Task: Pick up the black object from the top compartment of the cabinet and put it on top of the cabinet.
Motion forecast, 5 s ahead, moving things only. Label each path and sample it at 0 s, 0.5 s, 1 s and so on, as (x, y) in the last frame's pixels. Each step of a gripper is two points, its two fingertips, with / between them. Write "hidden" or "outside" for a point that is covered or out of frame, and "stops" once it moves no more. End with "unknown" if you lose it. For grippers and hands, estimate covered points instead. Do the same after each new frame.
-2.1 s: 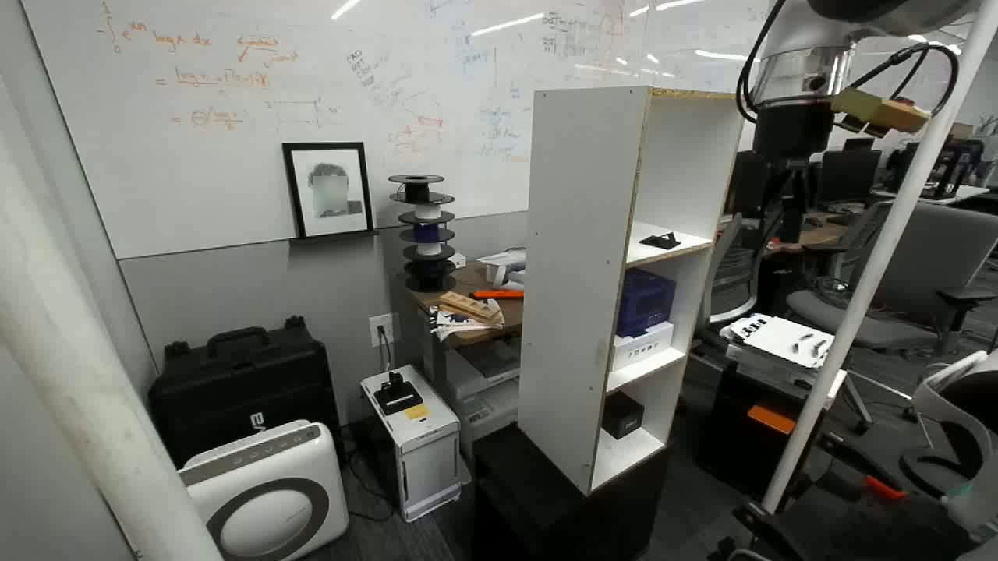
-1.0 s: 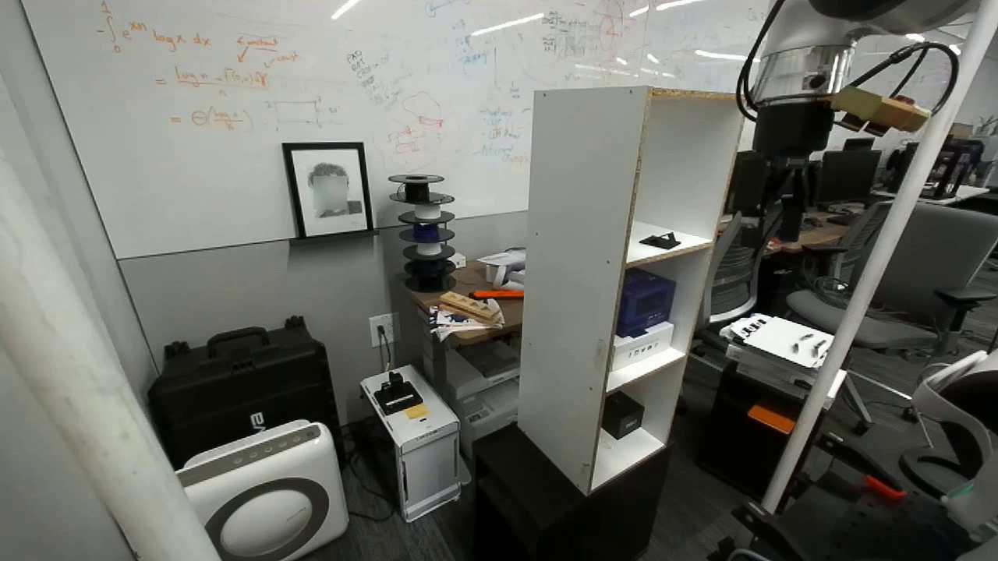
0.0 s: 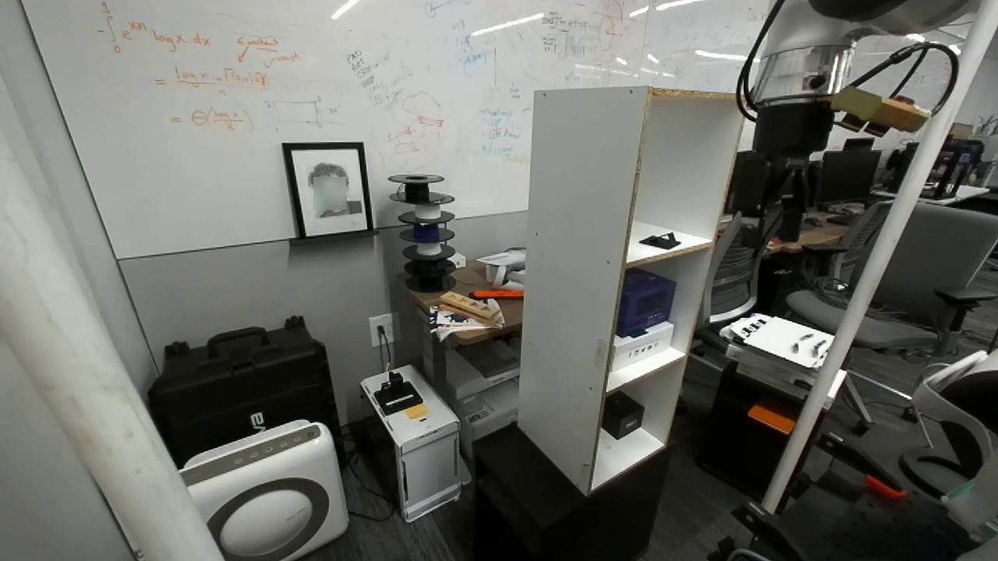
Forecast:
gripper: (787, 242)/(753, 249) (758, 228)/(733, 236) (766, 215)/(746, 225) (757, 218)/(733, 228) (713, 214)/(687, 221) (691, 232)/(664, 238) (679, 244)/(660, 247) (672, 243)/(663, 245) (688, 233)/(661, 236) (689, 236)/(654, 234) (678, 231)/(643, 228)

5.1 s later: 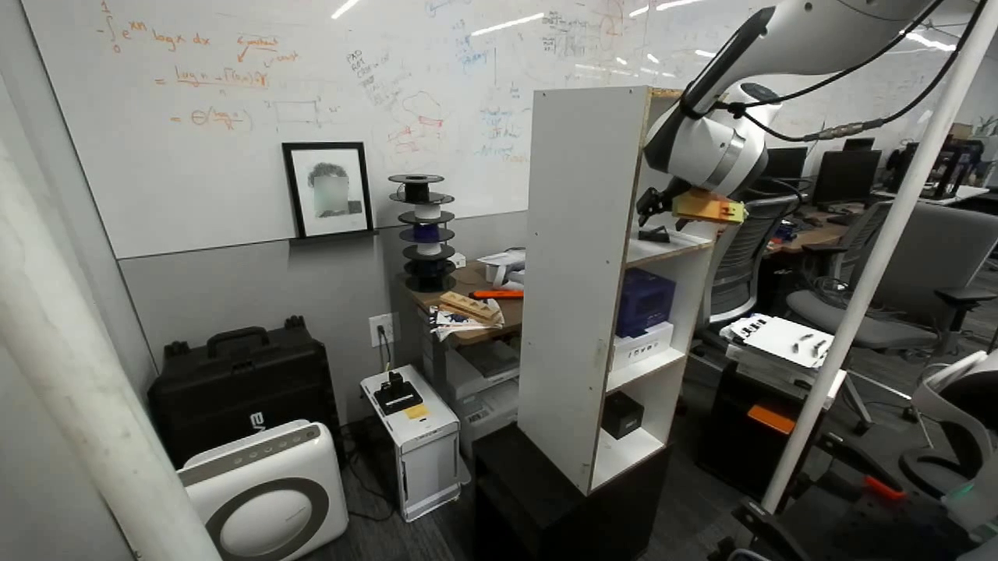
gripper: (676, 229)/(641, 226) (659, 232)/(633, 231) (642, 236)/(609, 234) (646, 241)/(613, 239) (656, 238)/(623, 239) (669, 235)/(638, 239) (659, 229)/(627, 234) (648, 234)/(616, 238) (639, 235)/(610, 239) (626, 237)/(614, 239) (628, 237)/(621, 238)

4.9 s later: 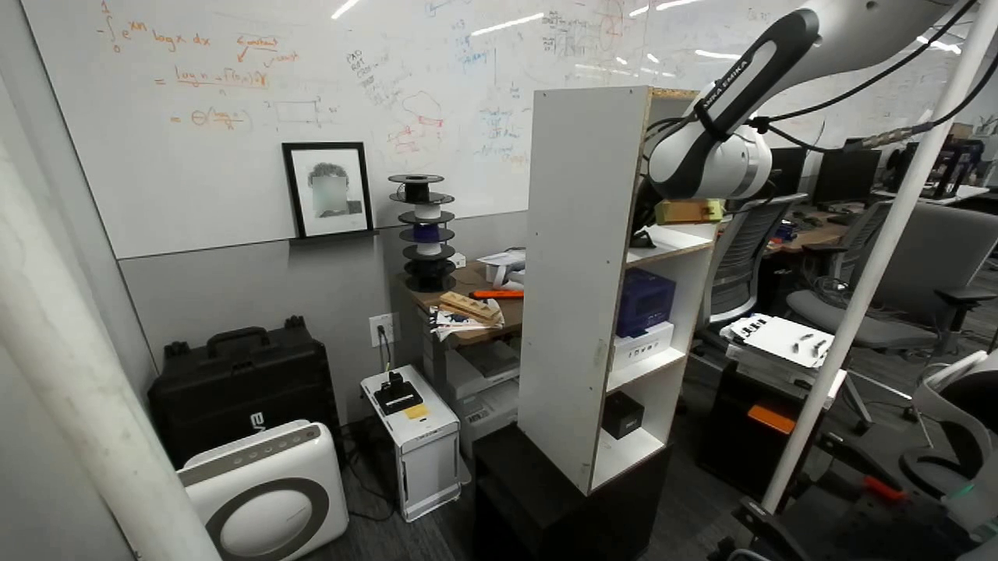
small black object: (639, 242) (642, 242) (643, 242) (642, 242) (638, 242) (638, 242) (665, 250) (710, 214) (758, 119) (769, 55) (729, 51)
gripper: (626, 238)/(621, 238) (649, 228)/(624, 229) (657, 219)/(623, 220) (649, 236)/(614, 235) (642, 243)/(622, 243) (641, 243)/(630, 243) (671, 253)/(659, 253) (729, 228)/(716, 230) (776, 118)/(762, 119) (799, 38)/(785, 37) (744, 44)/(730, 43)

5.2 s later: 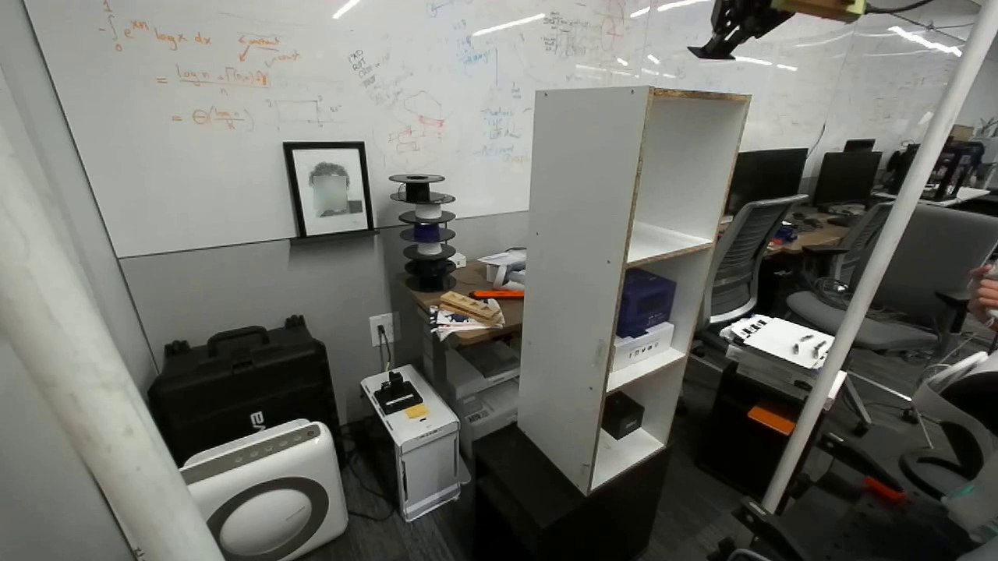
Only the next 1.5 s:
small black object: (713, 50) (686, 70) (666, 84) (666, 84)
gripper: (721, 53)/(707, 51) (685, 81)/(662, 79) (718, 56)/(677, 52) (769, 132)/(736, 125)

